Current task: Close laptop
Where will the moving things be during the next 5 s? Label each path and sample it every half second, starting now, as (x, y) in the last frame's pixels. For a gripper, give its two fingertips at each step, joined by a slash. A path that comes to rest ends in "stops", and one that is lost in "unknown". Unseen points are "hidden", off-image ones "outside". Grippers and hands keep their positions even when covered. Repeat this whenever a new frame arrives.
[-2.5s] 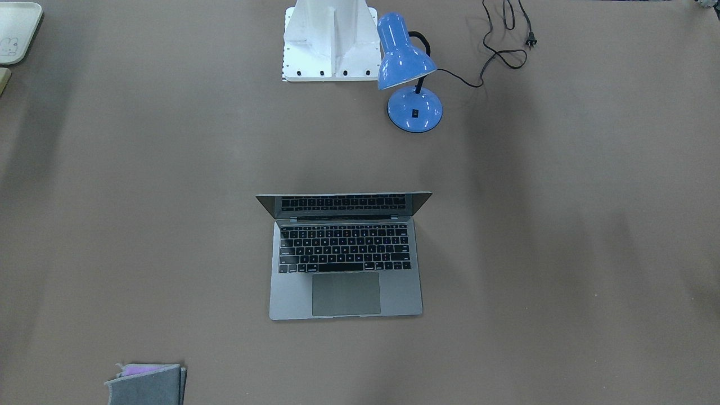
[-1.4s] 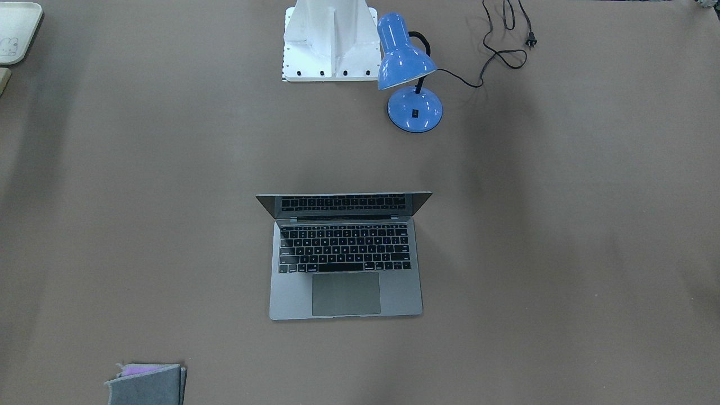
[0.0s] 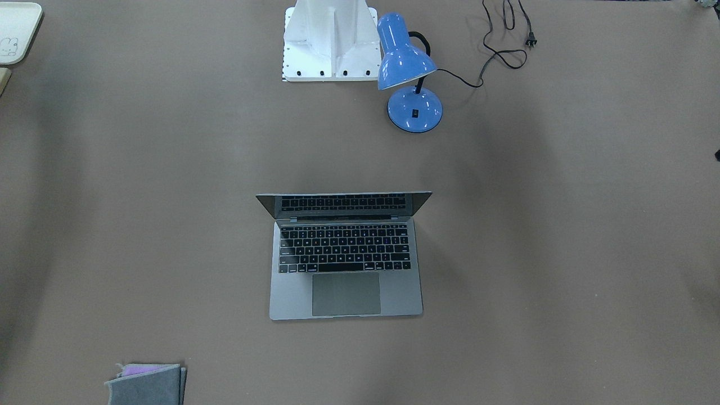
robot's left gripper: outside/(719, 161) (659, 189)/(613, 169) (557, 177)/(516, 159) (503, 172)/(459, 158) (463, 165)/(417, 157) (434, 161)/(401, 154) (411, 160)/(411, 160) (407, 172)/(407, 172) (407, 188)/(407, 188) (408, 208)/(408, 208) (409, 222)/(409, 222)
robot's right gripper: outside outside (94, 140)/(46, 144) (189, 141)/(139, 137) (226, 136)/(178, 132) (250, 133)/(217, 131) (249, 141)/(249, 141) (257, 160)/(257, 160) (269, 181)/(269, 181) (278, 200)/(278, 200) (279, 231)/(279, 231)

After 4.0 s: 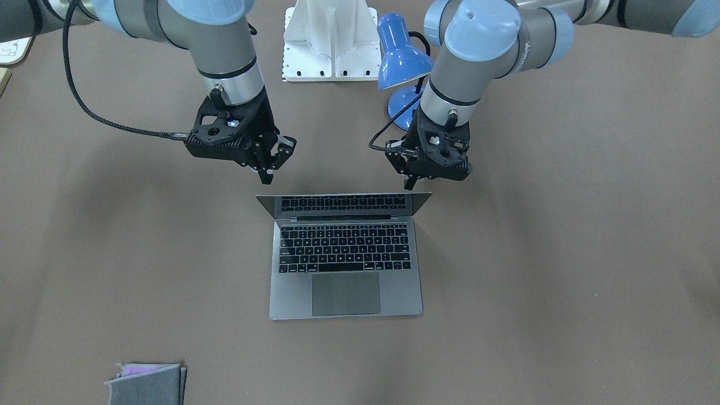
robot's left gripper: (407, 188)/(407, 188) (408, 208)/(408, 208) (409, 222)/(409, 222) (413, 253)/(413, 253) (416, 288)/(416, 288) (418, 303)/(418, 303) (419, 306)/(419, 306) (418, 304)/(418, 304) (415, 301)/(415, 301) (412, 300)/(412, 300) (440, 280)/(432, 279)
robot's right gripper: (269, 181)/(269, 181) (278, 200)/(278, 200) (279, 231)/(279, 231) (281, 258)/(281, 258) (282, 278)/(282, 278) (286, 294)/(286, 294) (288, 302)/(288, 302) (292, 299)/(292, 299) (292, 298)/(292, 298) (294, 299)/(294, 299) (278, 285)/(274, 285)

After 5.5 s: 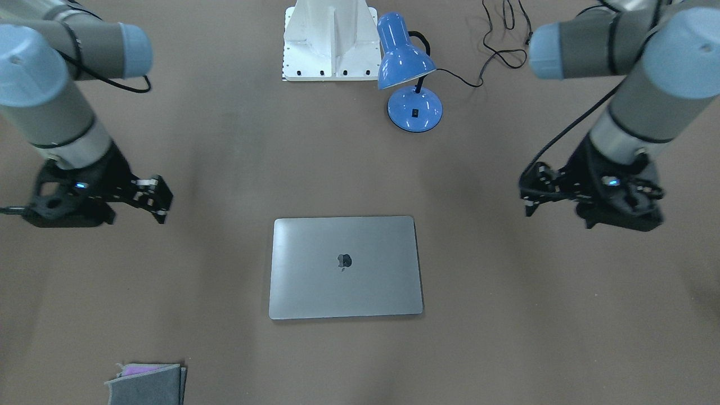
robot's left gripper: (583, 225)/(533, 215) outside/(700, 165) outside outside stops
robot's right gripper: (163, 220)/(119, 220) outside outside outside outside outside stops

